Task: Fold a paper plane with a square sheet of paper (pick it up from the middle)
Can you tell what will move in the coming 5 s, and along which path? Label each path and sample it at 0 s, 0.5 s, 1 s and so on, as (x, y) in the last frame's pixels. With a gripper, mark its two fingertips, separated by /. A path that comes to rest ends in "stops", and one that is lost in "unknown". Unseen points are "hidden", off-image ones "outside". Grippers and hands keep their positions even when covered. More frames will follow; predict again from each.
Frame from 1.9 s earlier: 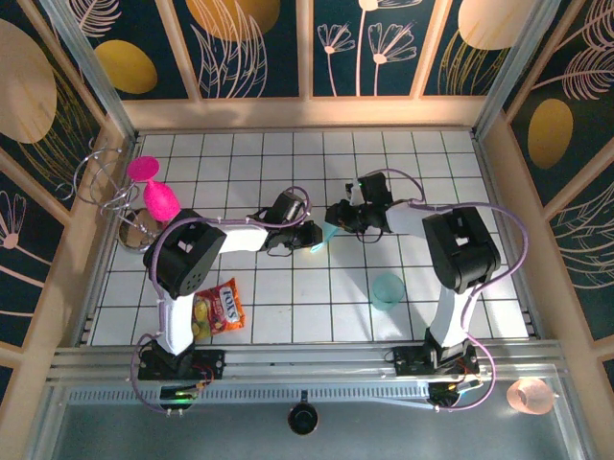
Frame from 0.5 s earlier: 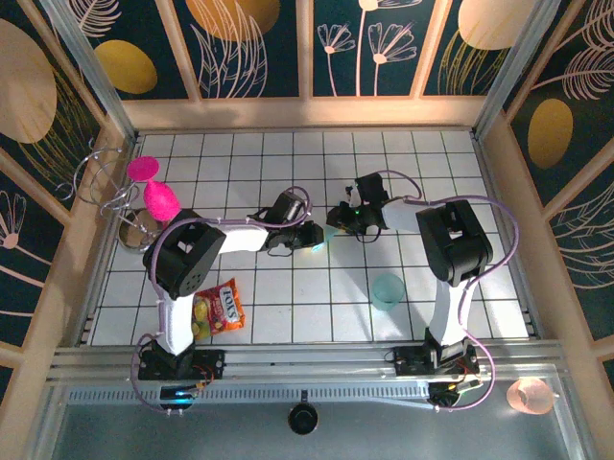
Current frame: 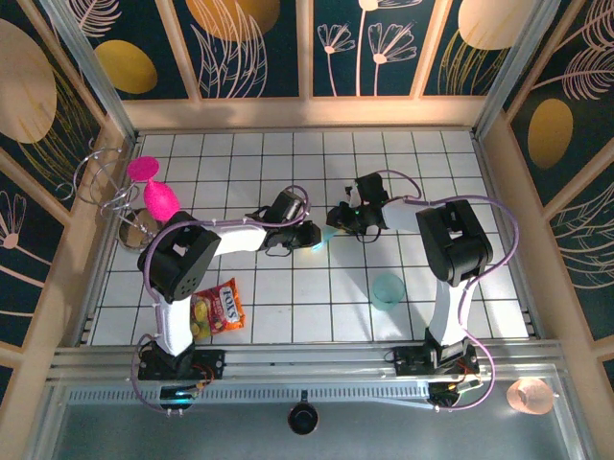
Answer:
robot's left gripper: (314, 239)/(318, 238) (315, 242)/(317, 242) (310, 242)/(315, 241) (323, 234)/(324, 234) (324, 238)/(325, 238) (322, 239)/(322, 239) (320, 240)/(320, 240) (316, 245)/(316, 245) (312, 247)/(312, 247) (302, 253)/(302, 253) (317, 233)/(317, 233)

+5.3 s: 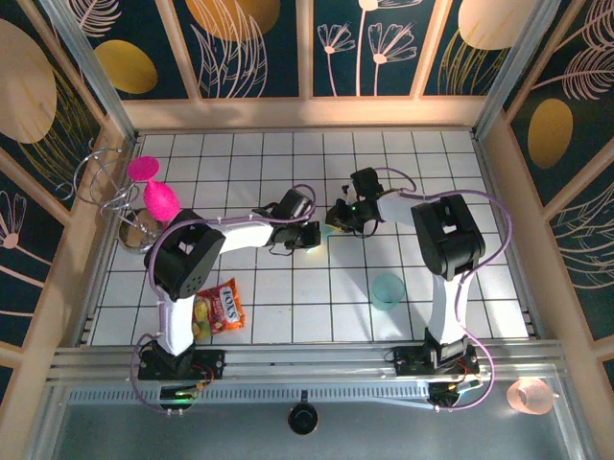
robot's left gripper: (317, 240)/(317, 240) (316, 241)/(316, 241) (317, 239)/(317, 239) (320, 231)/(320, 231) (316, 237)/(316, 237) (316, 237)/(316, 237) (316, 237)/(316, 237) (316, 237)/(316, 237) (315, 238)/(315, 238) (308, 212)/(320, 210) (255, 225)/(285, 217)
robot's right gripper: (326, 223)/(329, 225) (323, 218)/(326, 220) (327, 223)/(329, 224) (327, 223)/(329, 224) (335, 217)/(337, 218) (359, 199)/(361, 200) (340, 205)/(341, 205) (325, 227)/(325, 227) (361, 206)/(361, 206) (360, 189)/(368, 194) (323, 206)/(341, 215)

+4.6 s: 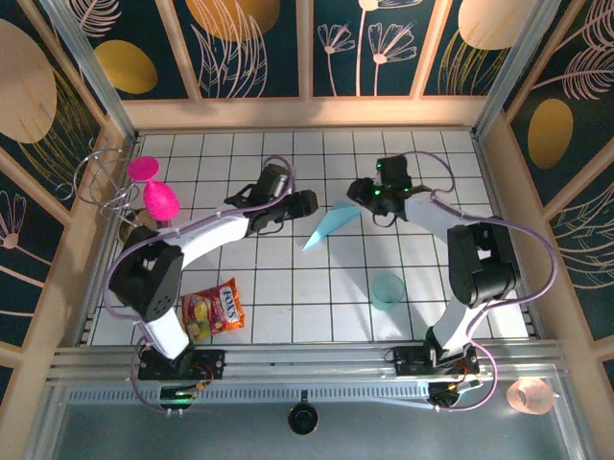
light blue folded paper plane: (334, 220) (333, 220) (334, 221) (335, 221) (332, 222) (305, 199) (308, 218) (312, 224) (315, 225) (314, 221) (314, 219)
robot's left gripper: (296, 206)/(313, 202) (254, 226)/(284, 219) (254, 225)/(284, 218) (255, 226)/(285, 218) (255, 226)/(285, 218) (239, 225)/(266, 211) (257, 223)/(275, 212) (284, 228)/(296, 221) (296, 222)/(301, 219) (298, 219)/(298, 219) (290, 224)/(290, 224)
robot's right gripper: (351, 193)/(362, 200) (323, 207)/(341, 216) (332, 217)/(345, 224) (335, 219)/(343, 224) (340, 222)/(340, 222) (317, 194)/(317, 194) (317, 216)/(318, 216) (325, 220)/(325, 220) (325, 220)/(326, 220) (329, 217)/(329, 217) (334, 216)/(334, 216)

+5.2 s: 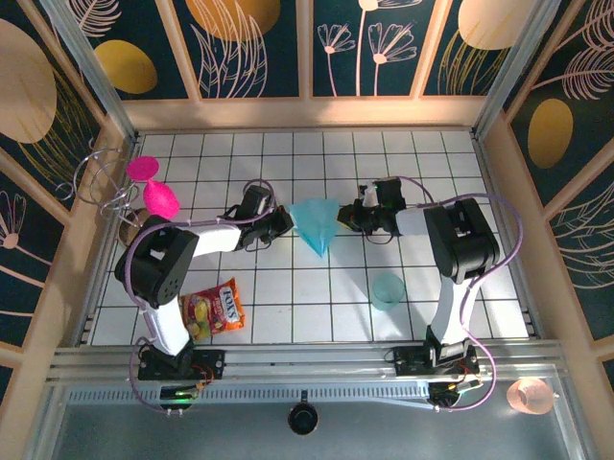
light blue folded paper plane: (316, 221) (312, 227) (313, 227) (313, 228) (313, 228) (317, 220) (329, 187) (340, 183) stops
robot's left gripper: (290, 224)/(290, 224) (292, 223)/(292, 223) (293, 223)/(293, 223) (293, 224)/(293, 224) (293, 224)/(294, 224) (281, 226)/(291, 221) (252, 221)/(273, 210) (244, 224)/(271, 211) (244, 225)/(272, 211) (244, 225)/(271, 212) (230, 202)/(261, 190)
robot's right gripper: (335, 218)/(336, 219) (325, 210)/(336, 213) (302, 236)/(317, 238) (301, 237)/(316, 238) (307, 238)/(318, 239) (313, 235)/(316, 235) (330, 196)/(330, 196) (337, 193)/(339, 193) (333, 191)/(344, 191) (333, 189)/(346, 188) (347, 156)/(367, 160)

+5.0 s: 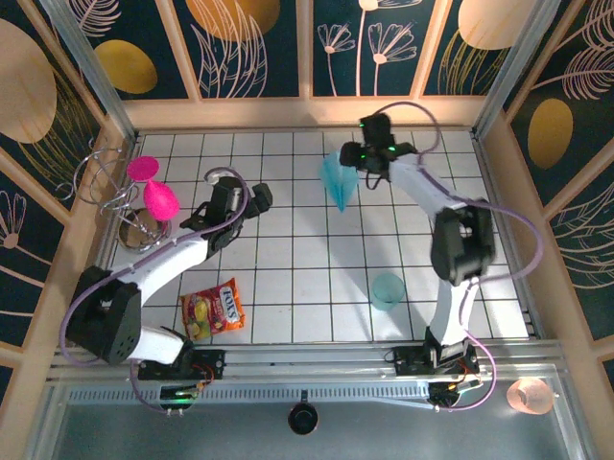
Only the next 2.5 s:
robot's left gripper: (231, 203)/(261, 191) (185, 207)/(222, 198) (164, 216)/(200, 207) (159, 215)/(195, 208) stops
robot's right gripper: (346, 157)/(366, 161) (426, 173)/(456, 189) (435, 205)/(464, 219) (430, 206)/(459, 216) (421, 205)/(452, 212) (420, 203)/(452, 210)

